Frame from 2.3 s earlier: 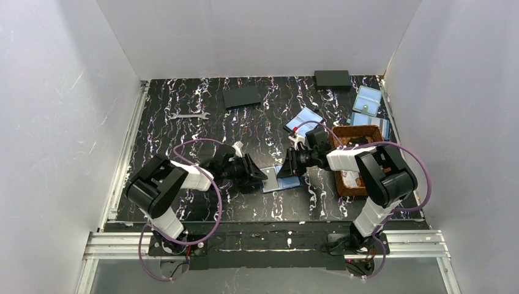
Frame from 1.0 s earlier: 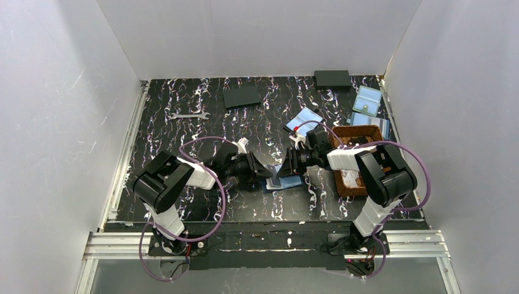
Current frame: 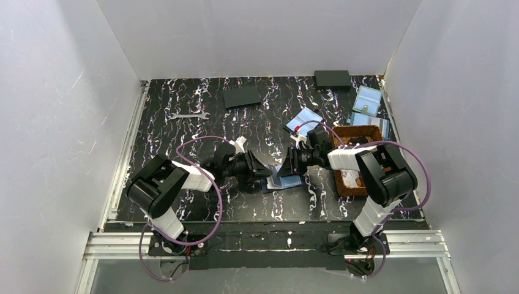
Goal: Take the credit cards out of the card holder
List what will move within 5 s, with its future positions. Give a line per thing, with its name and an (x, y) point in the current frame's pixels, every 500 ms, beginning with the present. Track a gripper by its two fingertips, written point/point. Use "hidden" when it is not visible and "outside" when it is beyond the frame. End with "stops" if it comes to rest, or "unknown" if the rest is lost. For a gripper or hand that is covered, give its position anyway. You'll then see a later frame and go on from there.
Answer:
blue card holder: (281, 179) (281, 179) (281, 179) (282, 178) (284, 169) (287, 161) stops
black credit card: (274, 175) (274, 176) (274, 176) (274, 176) (277, 169) (280, 162) stops
left gripper: (272, 172)/(268, 176) (272, 172)/(269, 176) (272, 173)/(269, 177) (273, 173)/(270, 177) (275, 168)/(273, 171) (278, 163)/(276, 166) (278, 163)/(276, 165) (279, 163)/(277, 165) (281, 163)/(278, 165) stops
right gripper: (277, 174)/(280, 176) (277, 174)/(280, 176) (277, 174)/(280, 176) (278, 173)/(281, 176) (281, 168)/(284, 171) (285, 162)/(287, 166) (287, 161)/(289, 164) stops

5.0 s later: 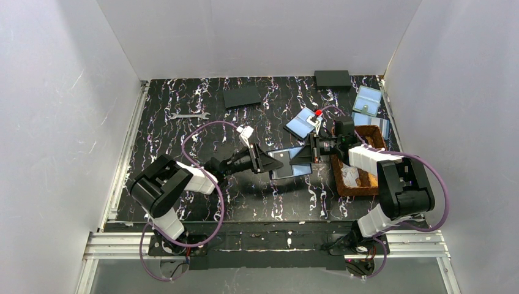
left gripper: (284, 164)/(281, 166) (282, 163)/(280, 166) (280, 162)/(278, 165) (278, 162)/(276, 165) (276, 163)/(274, 166) (277, 164)/(275, 166) (275, 164)/(274, 166) stops

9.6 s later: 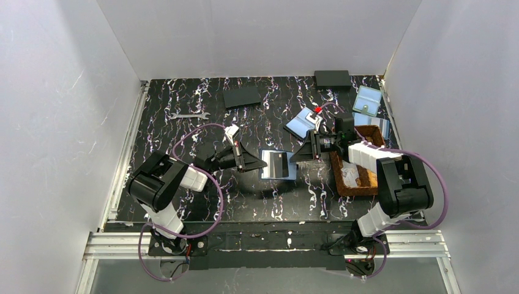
blue card holder: (278, 165) (279, 161) (277, 160) (272, 161) (268, 162) (267, 164) (267, 165) (267, 167) (266, 167) (269, 168) (275, 167)
black credit card: (281, 165) (283, 162) (295, 152) (311, 140) (330, 129) (362, 140) (367, 143) (357, 136) (353, 138) (354, 142) hidden
left gripper: (268, 164)/(266, 166) (271, 160)/(270, 163) (268, 160)/(267, 163) (262, 161)/(260, 164) (257, 162)/(255, 165) (256, 164)/(254, 167) (255, 165)/(253, 168) (255, 167)/(253, 169) (255, 167)/(253, 170) (257, 168)/(256, 170) (265, 167)/(263, 170)
right gripper: (289, 158)/(291, 162) (289, 160)/(291, 163) (299, 152)/(301, 155) (314, 140)/(316, 143) (333, 131)/(335, 133) (364, 139)/(365, 142) (368, 141)/(369, 143) (360, 133)/(361, 135) (356, 134)/(358, 136) (348, 130)/(352, 135) (319, 144)/(325, 149)

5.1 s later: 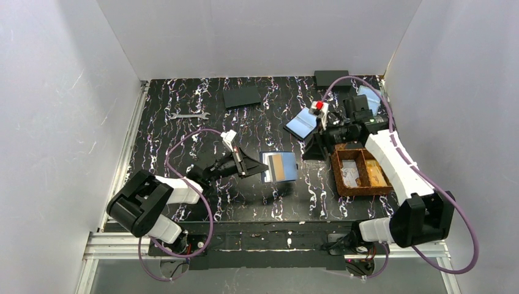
blue card holder: (278, 166) (287, 159) (290, 157) (290, 157) (288, 157) (284, 158) (281, 165) (280, 173) (281, 176) stops
orange credit card: (277, 167) hidden hidden hidden (296, 156) (294, 157) (291, 165) (289, 171) stops
left gripper: (268, 166)/(267, 169) (280, 159)/(278, 162) (285, 157)/(283, 160) (285, 157)/(283, 160) (280, 158)/(279, 161) (276, 160)/(275, 163) (271, 168)/(269, 171) (265, 172)/(262, 175) (267, 166)/(263, 171) (270, 161)/(264, 166) (279, 166)/(269, 175)
right gripper: (302, 156)/(308, 160) (290, 164)/(298, 168) (286, 165)/(293, 168) (289, 159)/(294, 162) (297, 155)/(300, 157) (295, 157)/(297, 159) (292, 164)/(294, 167) (289, 170)/(291, 172) (288, 171)/(290, 173) stops

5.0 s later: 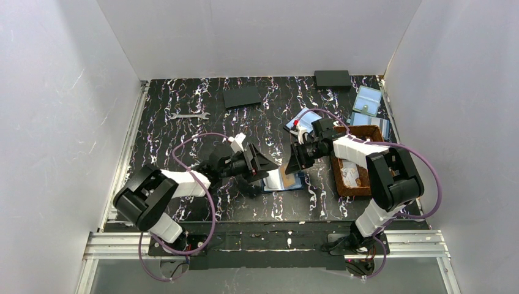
blue card holder: (281, 179) (281, 179) (281, 179) (282, 179) (282, 179) (282, 179) (282, 179) (282, 177) (280, 170) (281, 166) (281, 165)
orange credit card: (288, 175) (287, 175) (287, 175) (287, 175) (288, 176) (287, 176) (286, 175) (287, 174) (285, 168) stops
left gripper: (279, 166)/(268, 175) (281, 164)/(272, 173) (281, 165)/(272, 174) (280, 165)/(272, 174) (279, 165)/(272, 174) (279, 165)/(272, 173) (280, 165)/(272, 173) (280, 163)/(274, 172) (279, 162)/(276, 170) stops
right gripper: (285, 172)/(288, 174) (285, 173)/(287, 175) (284, 174)/(286, 176) (284, 175)/(286, 176) (287, 173)/(289, 175) (286, 174)/(288, 175) (285, 173)/(287, 175) (286, 172)/(289, 174) (286, 166)/(288, 168) (286, 163)/(287, 166) (285, 162)/(287, 164)

